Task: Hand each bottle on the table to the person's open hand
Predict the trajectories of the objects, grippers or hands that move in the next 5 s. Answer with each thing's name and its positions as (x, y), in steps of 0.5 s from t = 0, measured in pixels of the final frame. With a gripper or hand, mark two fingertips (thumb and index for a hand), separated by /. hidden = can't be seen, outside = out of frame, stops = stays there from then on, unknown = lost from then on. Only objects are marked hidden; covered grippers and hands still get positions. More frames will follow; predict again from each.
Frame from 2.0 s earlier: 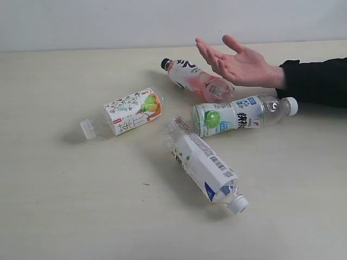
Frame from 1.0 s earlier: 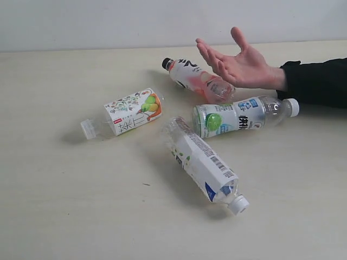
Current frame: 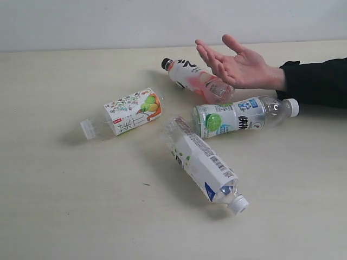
clear bottle with white and blue label: (203, 164) (203, 164) (203, 164) (203, 164) (203, 164) (204, 164) (210, 148) (236, 69) (282, 27) (247, 46) (239, 51)
person's hand: (224, 36)/(197, 41) (226, 35)/(197, 40) (226, 35)/(197, 40) (225, 35)/(197, 40) (225, 35)/(197, 40) (225, 35)/(197, 40) (224, 36)/(197, 41) (225, 36)/(197, 42) (228, 35)/(199, 44) (237, 38)/(205, 48) (241, 41)/(205, 53)
robot's right gripper: outside outside (255, 132)/(267, 123) (209, 159)/(237, 139) (190, 184)/(223, 156) (192, 186)/(217, 166) (195, 182)/(219, 163) (232, 79)/(265, 57) (264, 40)/(302, 24) (234, 63)/(262, 50) (226, 70)/(253, 58)

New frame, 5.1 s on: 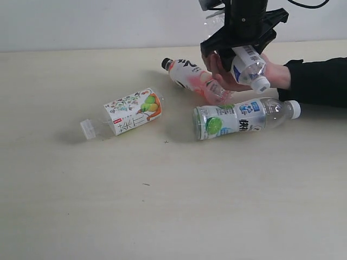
clear bottle with white and blue label: (238, 52) (237, 54) (234, 57) (233, 44) hidden hidden hidden hidden hidden hidden hidden
person's hand: (241, 41)/(204, 54) (240, 41)/(201, 54) (240, 40)/(196, 58) (246, 29)/(201, 53) outside outside outside outside outside outside (226, 15)/(191, 38)
robot's right gripper: (226, 70)/(253, 58) (224, 72)/(254, 57) (220, 74)/(258, 55) (220, 44)/(262, 25) (271, 5)/(276, 3) (304, 26)/(304, 26) (307, 54)/(308, 54) (315, 48)/(315, 48) outside outside (300, 23)/(301, 23)

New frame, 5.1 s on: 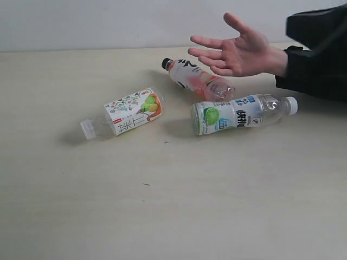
clear bottle with green lime label: (242, 114) (242, 115) (241, 114) (242, 114) (242, 116) (244, 119) (255, 126) (278, 65) (252, 60) (242, 71) (242, 72)
person's hand: (226, 15)/(191, 38) (228, 19)/(191, 40) (226, 15)/(192, 35) (226, 14)/(192, 33) (227, 13)/(194, 31) (226, 14)/(194, 31) (226, 16)/(194, 35) (234, 30)/(194, 47) (235, 41)/(196, 56) (236, 49)/(199, 60) (237, 49)/(201, 59)
robot's right gripper: (285, 31)/(285, 30) (263, 93)/(265, 89) (257, 125)/(256, 90) (240, 127)/(234, 90) (233, 135)/(225, 100) (230, 140)/(222, 107) (236, 144)/(230, 117) (252, 69)/(272, 42) (221, 45)/(249, 32) (214, 65)/(241, 54) (217, 65)/(243, 52)

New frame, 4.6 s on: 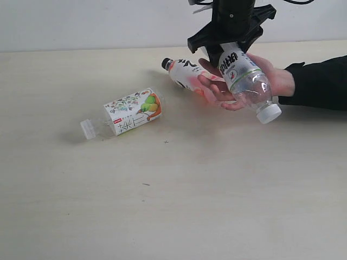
clear bottle with green lime label: (242, 73) (242, 72) (241, 73) (239, 73) (231, 73) (226, 73) hidden hidden hidden hidden hidden
person's hand: (236, 50)/(200, 60) (237, 48)/(202, 58) (237, 44)/(196, 61) (236, 43)/(196, 63) (234, 47)/(205, 72) (232, 50)/(213, 80) outside outside outside outside outside
robot's right gripper: (214, 66)/(241, 54) (216, 65)/(246, 51) (214, 67)/(253, 47) (216, 49)/(258, 28) (222, 12)/outside (254, 10)/(255, 9) (283, 64)/(283, 64) (324, 27)/(324, 27) outside (338, 42)/(338, 42) outside

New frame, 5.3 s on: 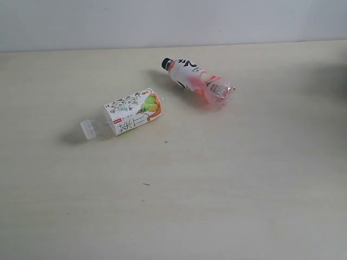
person's hand: outside outside outside (222, 55)/(186, 82) (224, 60)/(187, 88) (226, 58)/(188, 87) (226, 61)/(189, 89) (228, 61)/(190, 92) (228, 62)/(191, 94) stops
robot's right gripper: outside outside outside outside outside (336, 22)/(336, 21) (233, 38)/(233, 38) (188, 74)/(191, 57) (157, 101)/(148, 64) (147, 111)/(133, 72) (145, 117)/(133, 78)

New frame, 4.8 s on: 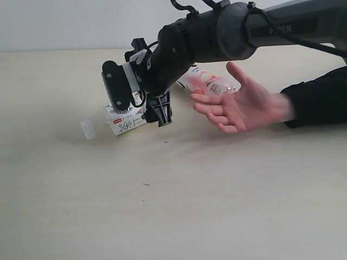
tea bottle with colourful fruit label: (126, 114) (126, 114) (126, 114) (126, 114) (126, 114) (126, 114) (126, 114) (126, 114) (125, 117) (127, 91) (154, 49)
robot's right gripper: (146, 117)/(133, 78) (143, 117)/(134, 77) (141, 113)/(133, 72) (152, 115)/(139, 76) (152, 114)/(138, 79) (148, 120)/(133, 86) (147, 125)/(133, 92) (143, 123)/(129, 90) (145, 129)/(131, 98) (144, 114)/(141, 88) (145, 65)/(155, 36)

